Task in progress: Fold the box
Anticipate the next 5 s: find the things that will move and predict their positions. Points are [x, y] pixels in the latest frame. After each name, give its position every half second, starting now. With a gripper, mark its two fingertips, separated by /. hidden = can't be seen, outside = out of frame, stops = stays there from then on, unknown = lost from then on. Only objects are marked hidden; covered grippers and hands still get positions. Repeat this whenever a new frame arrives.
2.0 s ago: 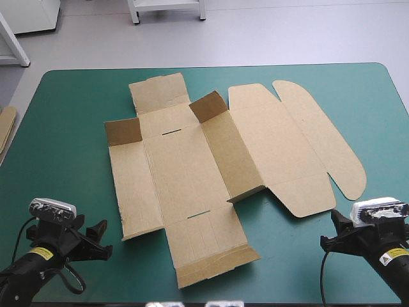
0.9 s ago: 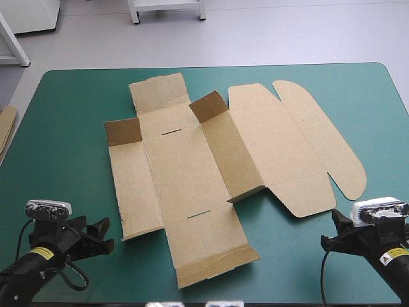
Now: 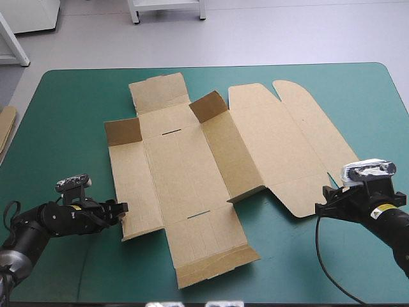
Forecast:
brown cardboard box: [225, 166] [225, 166] [238, 162] [240, 162] [241, 161] [244, 159] [241, 182] [207, 194] [204, 192] [218, 195] [234, 200]
left gripper: [113, 201]/[125, 214] [136, 202]/[128, 210] [155, 195]/[148, 201] [160, 193]/[158, 197] [161, 193]/[159, 197] [156, 182]/[154, 185] [141, 153]/[138, 156] [143, 120]/[140, 119] [166, 107]/[164, 103] [185, 113]/[183, 109] [201, 124]/[199, 120]
right gripper: [324, 187]/[350, 182] [325, 186]/[350, 181] [325, 184]/[350, 180] [325, 182]/[350, 178] [325, 181]/[351, 177] [326, 180]/[352, 176] [327, 174]/[353, 170] [328, 171]/[354, 167] [326, 168]/[352, 164] [324, 158]/[348, 155] [323, 147]/[345, 143]

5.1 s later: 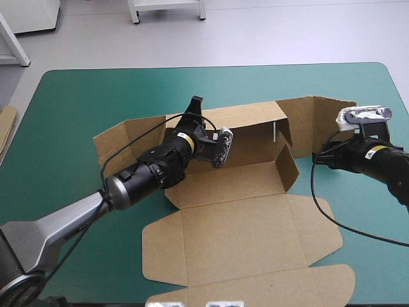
brown cardboard box: [237, 201] [223, 197] [222, 198] [222, 198] [222, 198] [222, 198] [218, 200] [216, 201] stops
left gripper: [204, 127]/[203, 123] [192, 121]/[190, 117] [190, 122]/[189, 118] [192, 122]/[191, 119] stops
right gripper: [323, 145]/[344, 140] [321, 127]/[341, 125] [319, 89]/[334, 90] [319, 76]/[328, 76] [307, 88]/[314, 89] [295, 100]/[300, 101] [295, 107]/[299, 109] [291, 110]/[296, 111] [286, 126]/[290, 128] [282, 145]/[284, 141] [278, 148]/[288, 139]

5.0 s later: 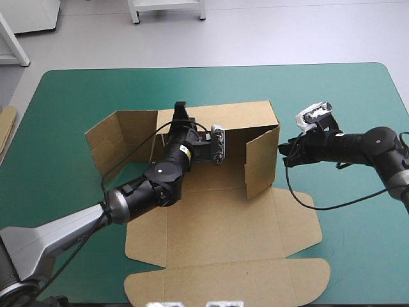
brown cardboard box: [213, 202] [214, 202] [214, 202] [214, 200] [212, 194] [212, 189] [219, 192] [231, 205] [231, 206] [231, 206] [233, 201]
left gripper: [194, 123]/[192, 118] [194, 122]/[192, 117] [195, 121]/[193, 116] [196, 119]/[195, 114] [195, 116]/[194, 110] [197, 116]/[194, 108] [212, 133]/[204, 113] [235, 156]/[230, 126] [181, 109]/[169, 80] [18, 68]/[64, 68] [23, 125]/[48, 124]
right gripper: [278, 148]/[288, 139] [273, 150]/[285, 139] [264, 150]/[283, 135] [260, 143]/[279, 130] [264, 136]/[276, 129] [267, 131]/[274, 128] [268, 128]/[273, 126] [265, 129]/[271, 126] [266, 129]/[272, 127] [268, 131]/[274, 128] [278, 128]/[283, 126]

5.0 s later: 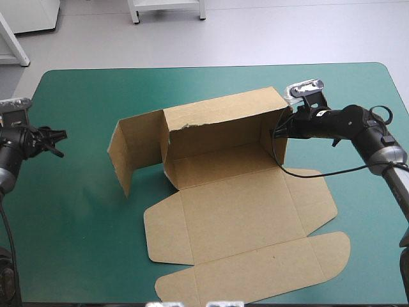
brown cardboard box: [233, 201] [251, 204] [253, 208] [249, 201] [247, 196] [247, 196] [247, 196] [248, 196] [248, 170] [236, 154] [225, 156]
left gripper: [23, 129]/[47, 128] [39, 143]/[56, 142] [59, 149]/[67, 147] [63, 150]/[69, 149] [64, 151]/[70, 150] [64, 151]/[70, 150] [64, 151]/[71, 150] [64, 152]/[71, 150] [64, 151]/[70, 149] [88, 139]/[91, 141] [127, 120]/[129, 124]
right gripper: [279, 128]/[283, 126] [292, 125]/[296, 124] [292, 131]/[298, 130] [283, 129]/[293, 128] [286, 116]/[306, 114] [283, 119]/[305, 112] [277, 126]/[294, 119] [279, 130]/[287, 127] [289, 103]/[294, 102] [297, 80]/[302, 79] [286, 83]/[291, 81]

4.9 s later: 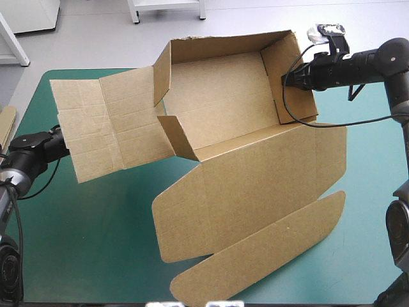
brown cardboard box: [219, 153] [257, 167] [254, 164] [248, 164] [232, 170] [223, 174] [220, 186] [219, 190] [218, 194] [216, 195] [215, 196]
left gripper: [119, 122]/[120, 125] [173, 112]/[173, 116] [180, 97]/[181, 102] [180, 101]/[180, 106] [172, 104]/[172, 109] [174, 124]/[168, 126] [165, 132]/[160, 133] [166, 136]/[161, 136] [168, 139]/[163, 139] [175, 138]/[159, 136] [175, 132]/[144, 125]
right gripper: [286, 81]/[291, 79] [290, 94]/[295, 92] [291, 96]/[296, 95] [286, 97]/[291, 95] [270, 104]/[275, 103] [263, 110]/[268, 109] [261, 122]/[266, 120] [262, 126]/[267, 125] [263, 131]/[269, 130] [260, 132]/[276, 130] [263, 122]/[294, 118]

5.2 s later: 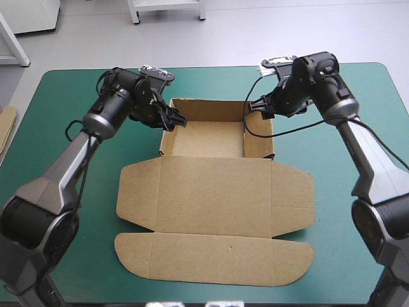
brown cardboard box: [215, 196] [215, 196] [215, 196] [215, 196] [219, 195] [288, 189] [320, 186] [344, 185] stops
left gripper: [173, 129]/[137, 120] [136, 145]/[110, 141] [113, 200]/[84, 192] [92, 223]/[61, 212] [89, 225]/[58, 214] [89, 225]/[58, 214] [89, 225]/[58, 214] [88, 225]/[58, 214] [84, 222]/[52, 212] [70, 219]/[34, 210] [59, 221]/[22, 213]
right gripper: [266, 118]/[302, 113] [286, 133]/[312, 130] [286, 137]/[311, 132] [264, 130]/[294, 126] [267, 140]/[274, 139] [328, 132]/[334, 130] [369, 139]/[374, 138] [401, 148]/[407, 148] [393, 139]/[408, 142] [360, 127]/[386, 126] [304, 143]/[337, 136]

